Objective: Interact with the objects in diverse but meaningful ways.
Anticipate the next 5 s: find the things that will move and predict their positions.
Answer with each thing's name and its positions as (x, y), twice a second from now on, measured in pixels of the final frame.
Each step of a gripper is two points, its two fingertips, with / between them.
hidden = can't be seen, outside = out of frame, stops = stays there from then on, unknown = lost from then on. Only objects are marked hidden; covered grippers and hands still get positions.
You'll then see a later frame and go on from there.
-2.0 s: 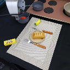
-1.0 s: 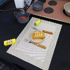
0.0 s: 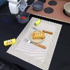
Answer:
gray two-handled pot: (23, 18) (23, 18) (23, 18) (23, 18) (23, 18) (23, 18) (23, 18) (23, 18) (22, 18) (22, 18) (23, 16)
red toy tomato: (23, 18) (23, 18) (23, 18) (23, 18) (23, 18) (23, 18) (23, 18) (23, 18) (23, 18) (23, 18) (23, 16)
gripper: (19, 15)/(23, 10) (17, 17)/(22, 12) (15, 18)/(21, 13) (15, 19)/(21, 14) (14, 20)/(21, 15) (13, 19)/(19, 15) (13, 20)/(19, 16) (12, 21)/(19, 17) (12, 22)/(19, 17) (13, 21)/(18, 18) (15, 19)/(16, 19)

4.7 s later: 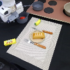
gray two-handled pot: (22, 18) (23, 15) (24, 12) (26, 9) (31, 7) (36, 7) (39, 6) (42, 5) (45, 4) (47, 4) (49, 5)
red toy tomato: (23, 18) (24, 15) (25, 11) (27, 8) (33, 5) (38, 5) (41, 4) (44, 3) (46, 2) (48, 2) (49, 2)
gripper: (14, 20)/(17, 18) (16, 19)/(16, 19) (18, 17)/(18, 17) (20, 8)/(20, 8) (24, 6)/(24, 6) (30, 7)/(30, 7) (34, 5)/(34, 5) (37, 4)/(37, 4) (39, 3)/(39, 3) (42, 3)/(42, 3) (45, 5)/(45, 5)

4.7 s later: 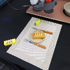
gray two-handled pot: (48, 4) (49, 5) (51, 6) (50, 6) (50, 7) stops
red toy tomato: (48, 1) (50, 3) (52, 4) (51, 4) (50, 5) (50, 6) (50, 6) (49, 7) (48, 8) hidden hidden
gripper: (43, 4)/(43, 4) (46, 5)/(46, 5) (47, 6)/(47, 6) (47, 6)/(47, 6) (46, 7)/(46, 7) (46, 7)/(46, 7) (47, 6)/(51, 3) (48, 1)/outside (46, 5)/(54, 0) (43, 11)/(51, 7) (37, 19)/(46, 15)

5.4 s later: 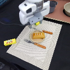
gripper: (31, 26)/(40, 22) (27, 33)/(34, 27) (22, 35)/(27, 28) (17, 35)/(21, 27) (16, 36)/(16, 28) (15, 39)/(12, 30) (13, 42)/(10, 33) (11, 44)/(9, 35) (11, 44)/(9, 36) (11, 45)/(9, 36) (11, 44)/(10, 38)

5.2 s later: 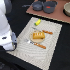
yellow butter box: (10, 42) (10, 42) hidden hidden (20, 39) (26, 42) (29, 45) (30, 47) (29, 50) (30, 50) (34, 48)
gripper: (11, 43)/(10, 39) (10, 43)/(10, 39) (10, 42)/(9, 38) (14, 38)/(14, 34) (20, 39)/(20, 35) (27, 42)/(27, 38) (29, 46)/(31, 41) (29, 48)/(31, 44) (27, 50)/(29, 47) (28, 52)/(30, 48) (32, 49)/(35, 45)

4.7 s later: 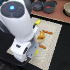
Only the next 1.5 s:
yellow butter box: (32, 50) (35, 47) (34, 49) (31, 51)
gripper: (30, 51)/(33, 47) (34, 48)/(36, 44) (32, 49)/(35, 45) (30, 51)/(32, 47)

